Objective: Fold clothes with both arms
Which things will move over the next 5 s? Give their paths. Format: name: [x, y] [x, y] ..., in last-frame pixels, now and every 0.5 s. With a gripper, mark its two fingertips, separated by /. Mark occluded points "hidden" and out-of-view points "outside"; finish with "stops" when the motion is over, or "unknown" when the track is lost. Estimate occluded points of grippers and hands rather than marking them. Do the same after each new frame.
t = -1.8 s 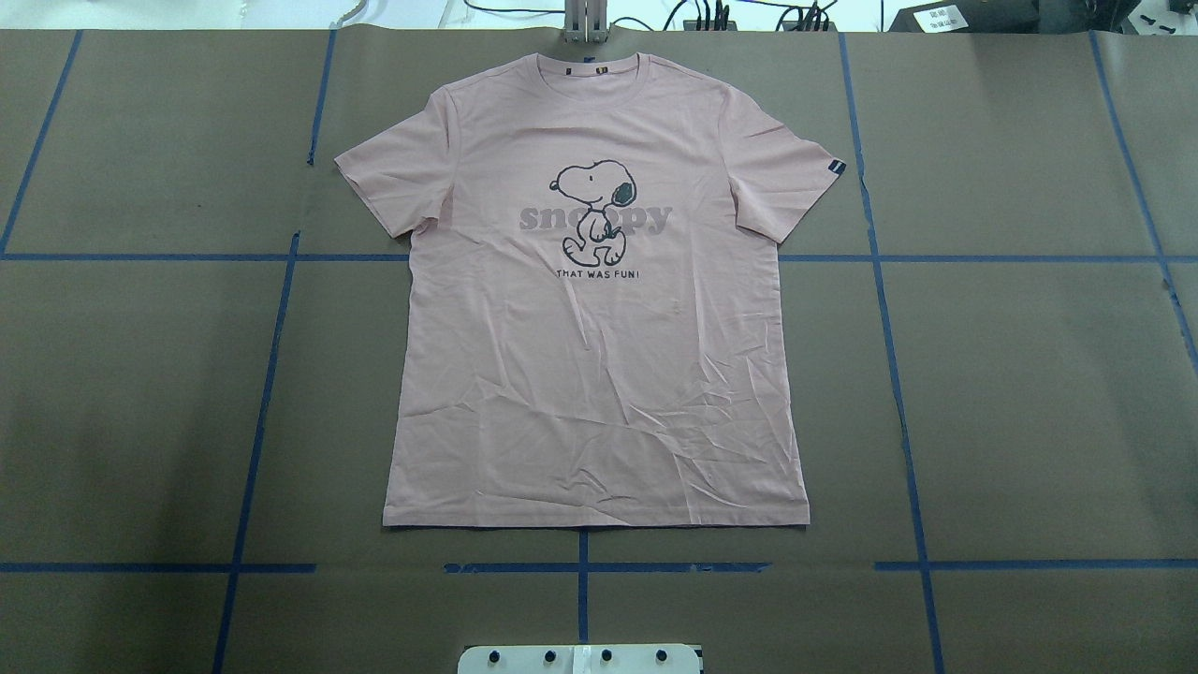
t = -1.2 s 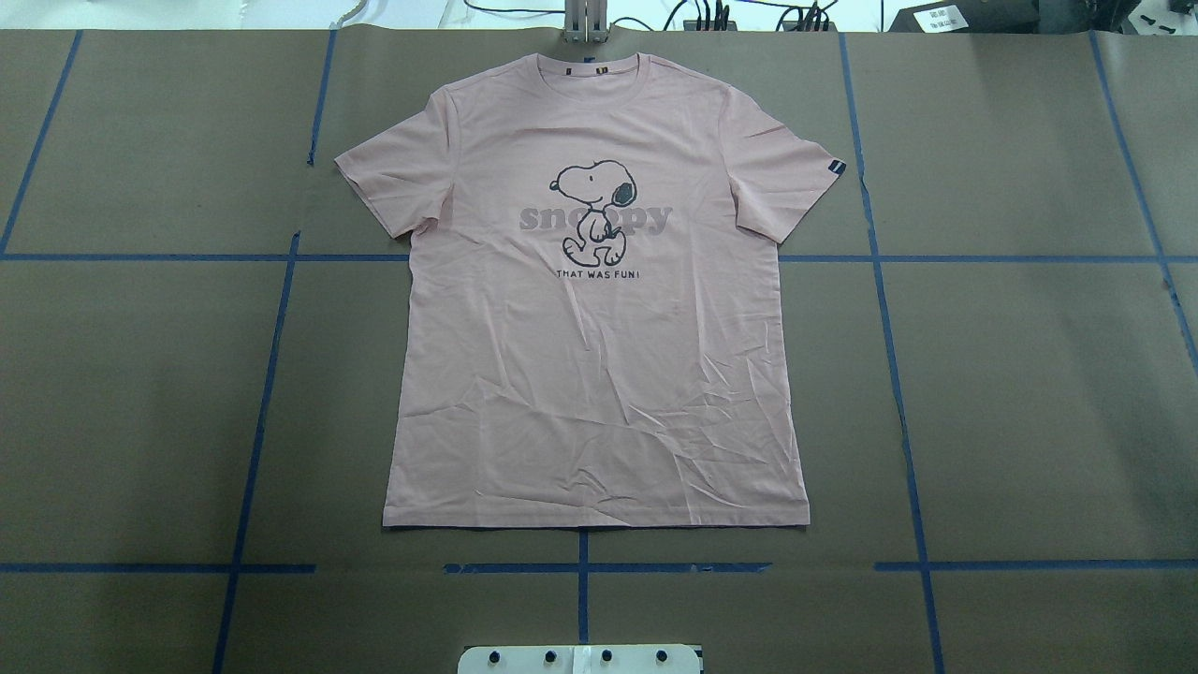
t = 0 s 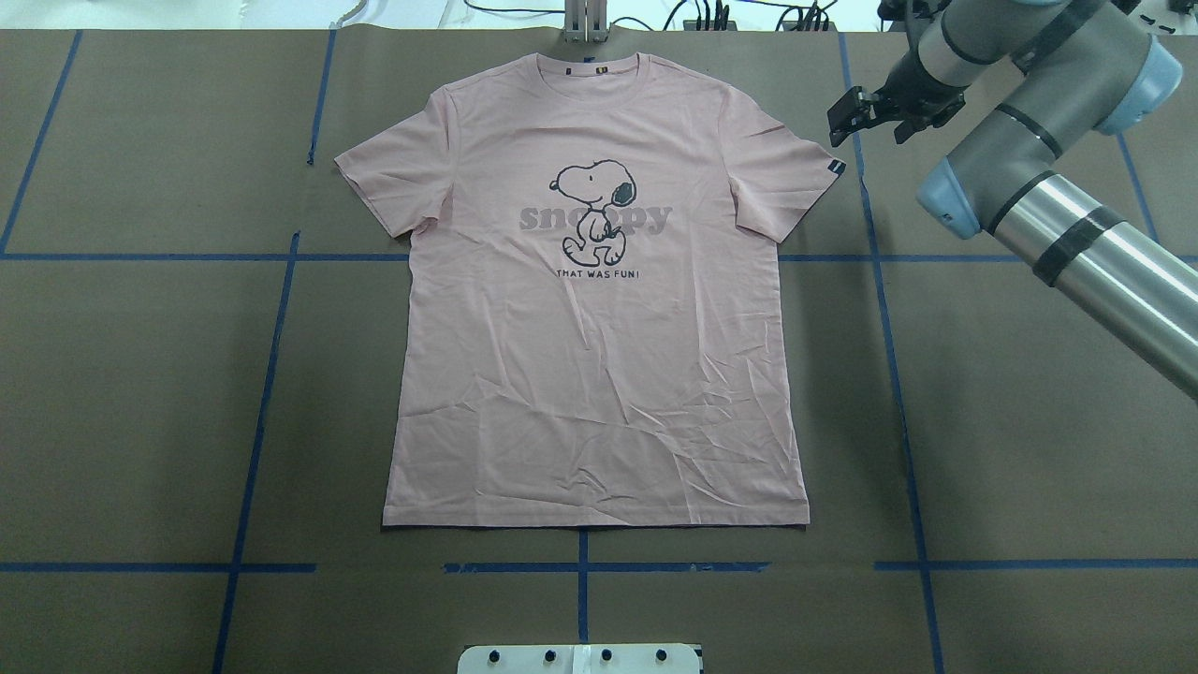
robot's left gripper: outside outside outside outside outside outside outside outside [7, 75]/[67, 90] [210, 137]/[275, 135] [306, 160]/[366, 157]
robot's right gripper: [835, 143]/[894, 139] [813, 157]/[870, 151] [813, 166]/[866, 159] [817, 174]/[852, 169] [821, 163]/[822, 163] [769, 138]/[770, 138] [672, 136]/[673, 136] [646, 142]/[662, 137] [641, 147]/[698, 144] [740, 134]/[809, 143] [848, 138]/[918, 142]

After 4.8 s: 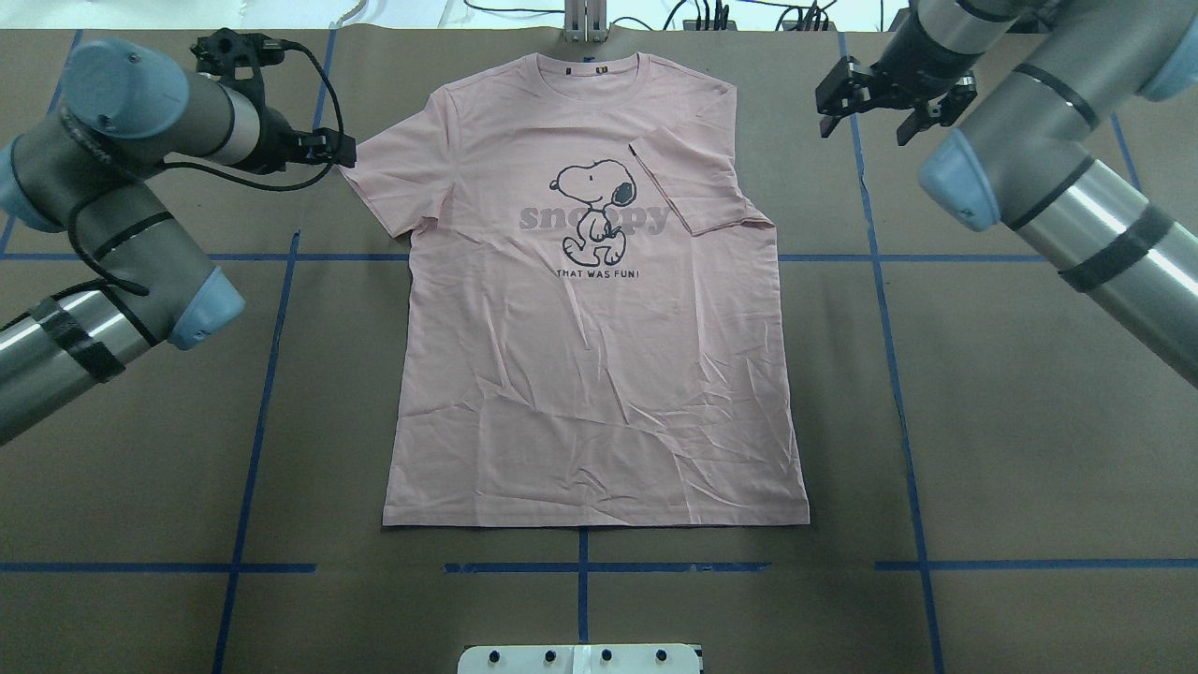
robot's left gripper: [288, 163]/[350, 160] [315, 156]/[370, 155] [315, 160]/[365, 159] [326, 160]/[364, 159] [352, 157]/[352, 157] [410, 122]/[410, 122] [501, 132]/[502, 132] [520, 144]/[520, 144] [528, 137]/[555, 128] [485, 181]/[548, 159] [408, 253]/[476, 237]
robot's right gripper: [824, 134]/[895, 141] [857, 140]/[927, 143] [858, 139]/[927, 142] [858, 139]/[928, 142] [860, 139]/[929, 142] [861, 140]/[931, 143] [866, 143]/[935, 146] [869, 148]/[938, 150] [869, 149]/[938, 152] [890, 181]/[961, 189] [857, 299]/[933, 309]

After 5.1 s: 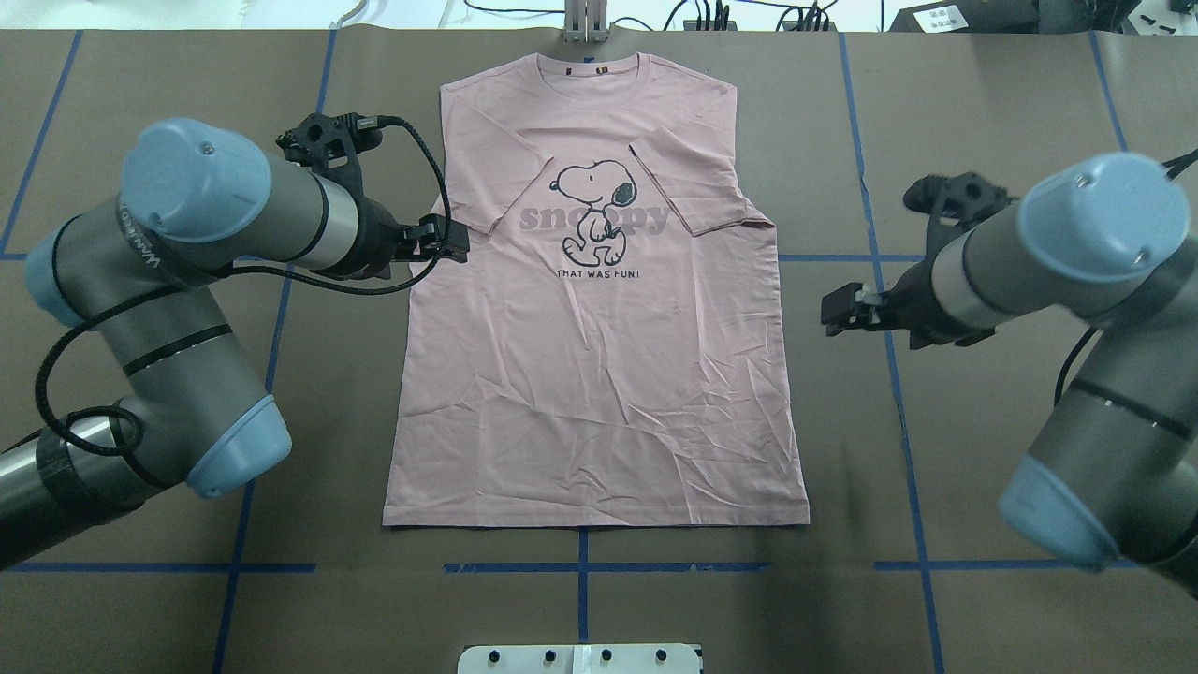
robot's left gripper: [395, 266]/[464, 251] [378, 288]/[448, 274] [386, 299]/[456, 283] [400, 313]/[470, 296] [403, 314]/[473, 296] [407, 312]/[476, 295] [409, 312]/[478, 295] [409, 349]/[478, 329] [390, 476]/[459, 445] [384, 519]/[451, 487] [382, 522]/[446, 489]
robot's right gripper: [834, 326]/[910, 338] [751, 435]/[825, 447] [743, 472]/[815, 481] [769, 492]/[841, 501] [771, 501]/[841, 510] [780, 508]/[822, 513] [797, 509]/[799, 509] [786, 503]/[788, 503] [782, 495]/[785, 496] stops

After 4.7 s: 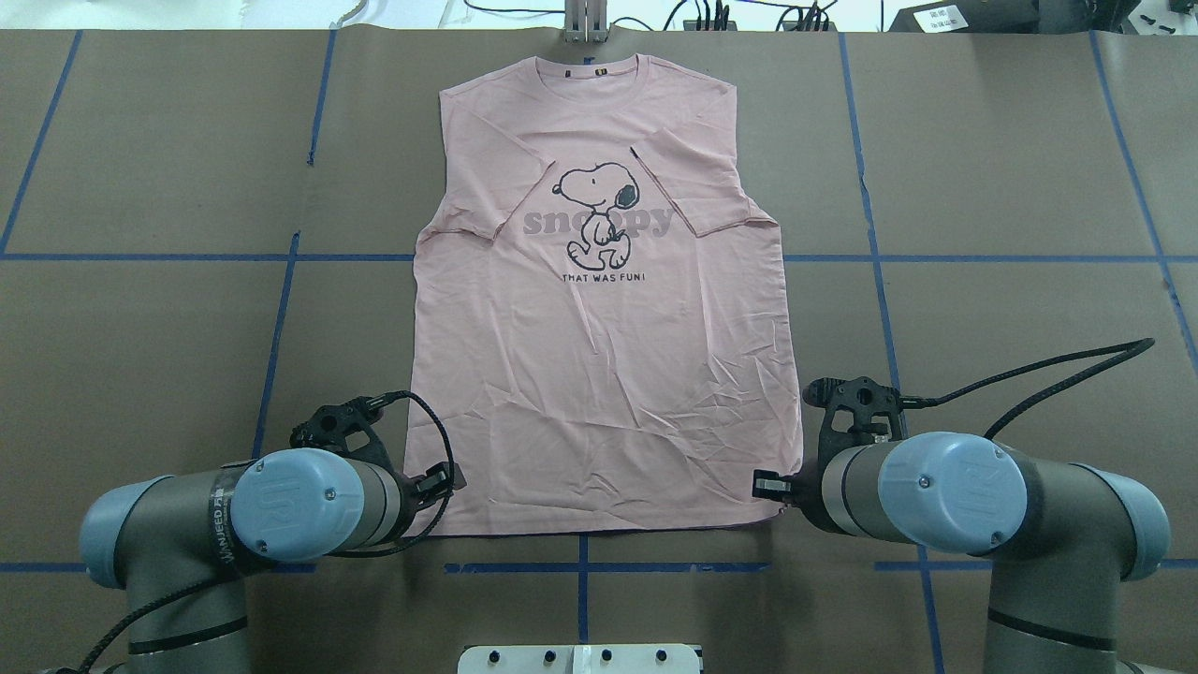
pink Snoopy T-shirt: [599, 305] [599, 305] [599, 305] [599, 305] [595, 336] [591, 368] [586, 400] [584, 362] [583, 310] [577, 276] [576, 259]
robot's left gripper: [384, 520]/[448, 488] [382, 523]/[446, 491] [387, 525]/[443, 497] [415, 514]/[419, 512] [412, 517]/[414, 516] [404, 562]/[406, 561] [367, 595]/[369, 594] [370, 534]/[372, 534] [370, 376]/[371, 376] [378, 225]/[380, 225] [374, 184]/[375, 184]
robot's right gripper: [782, 491]/[784, 492] [782, 490]/[784, 490] [783, 488]/[785, 489] [783, 488]/[785, 488] [781, 491]/[783, 491] [799, 524]/[801, 524] [815, 583]/[817, 583] [787, 478]/[790, 478] [760, 290]/[762, 291] [729, 174]/[731, 175] [734, 141]/[735, 142]

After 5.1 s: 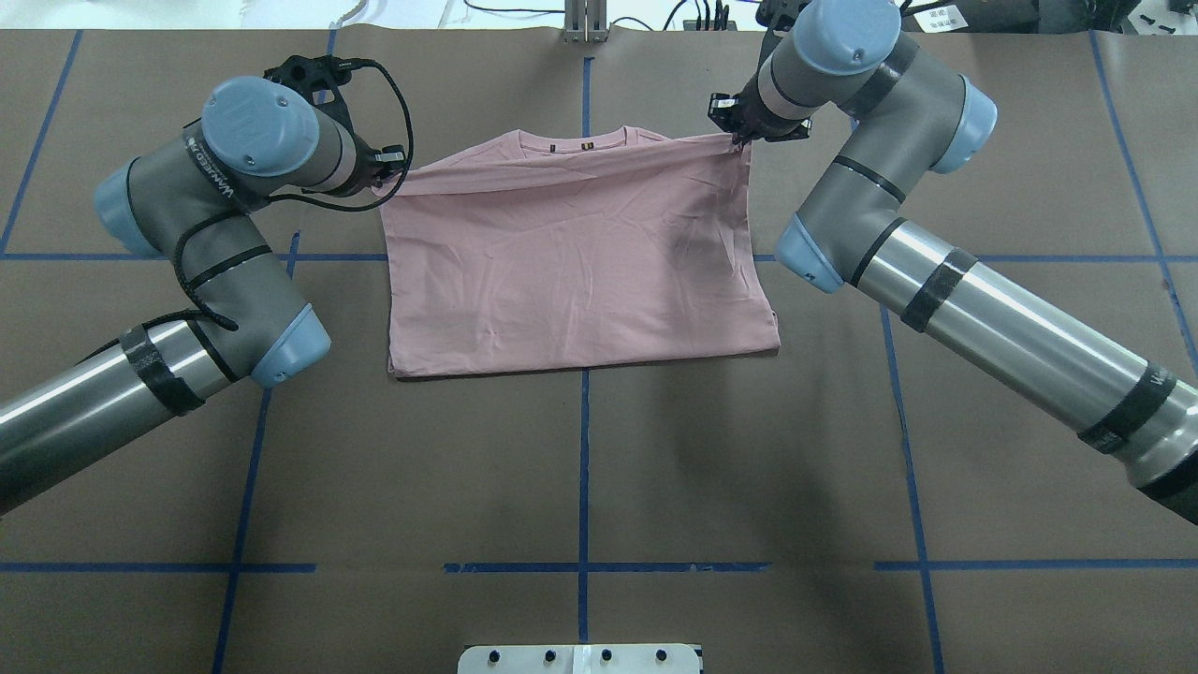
pink Snoopy T-shirt: [577, 257] [577, 251] [578, 251] [578, 253] [578, 253] [578, 253] [578, 253] [578, 253] [580, 255] [582, 258] [601, 286]
robot's left gripper: [375, 180]/[377, 180] [378, 173]/[379, 173] [397, 163]/[399, 163] [383, 168]/[415, 160] [370, 168]/[432, 152] [389, 180]/[451, 163] [407, 196]/[468, 176] stops
robot's right gripper: [737, 138]/[739, 139] [736, 129]/[737, 129] [726, 127]/[728, 127] [721, 141]/[749, 145] [720, 171]/[783, 178] [721, 267]/[787, 274] [726, 313]/[791, 316] [731, 322]/[795, 325] [740, 328]/[779, 329] [747, 331]/[762, 332] [784, 382]/[787, 382]

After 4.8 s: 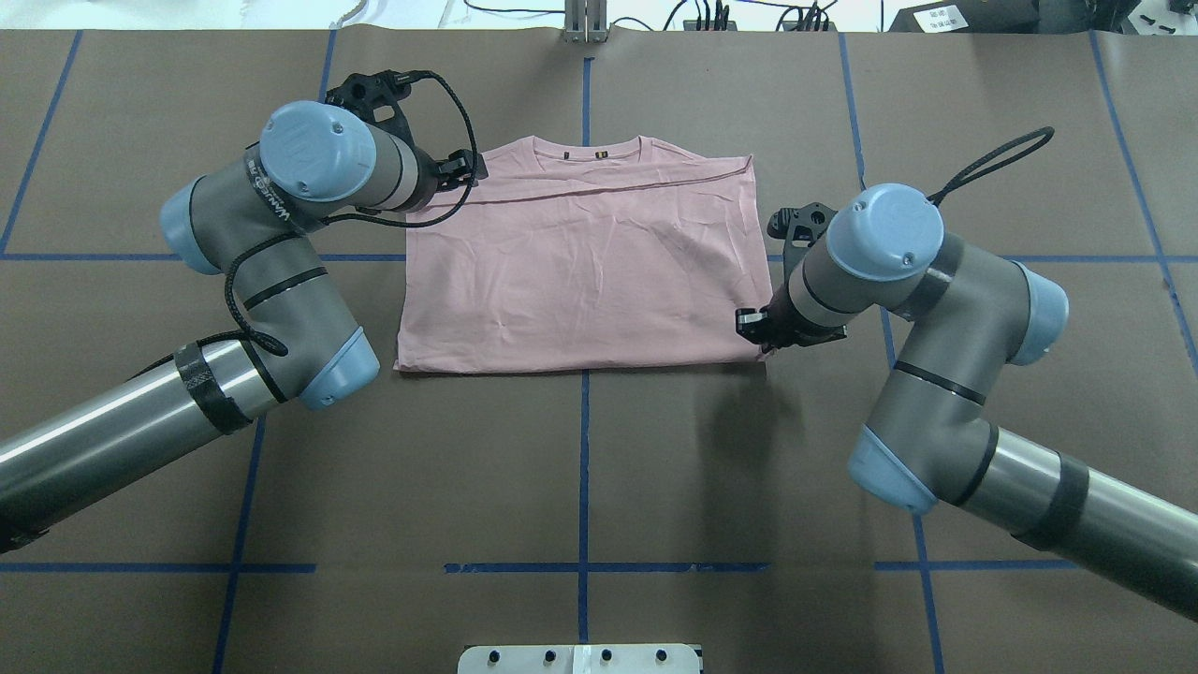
pink Snoopy T-shirt: [584, 260] [633, 337] [682, 413] [719, 472] [721, 472] [723, 472] [723, 472] [717, 467] [674, 434] [632, 396] [594, 333]
robot's left gripper: [410, 199]/[472, 179] [418, 200]/[481, 180] [432, 218]/[496, 199] [452, 290]/[516, 265] [470, 424]/[533, 393] [473, 461]/[530, 432] [478, 456]/[521, 433] [499, 428]/[499, 428] [472, 357]/[473, 356] [462, 241]/[463, 240] [488, 156]/[489, 156]
robot's right gripper: [767, 349]/[769, 349] [825, 506]/[828, 506] outside [776, 626]/[840, 624] [768, 473]/[847, 485] [773, 431]/[851, 448] [776, 426]/[854, 443] [776, 425]/[854, 443] [778, 422]/[856, 439] [780, 418]/[857, 436] [781, 408]/[858, 426]

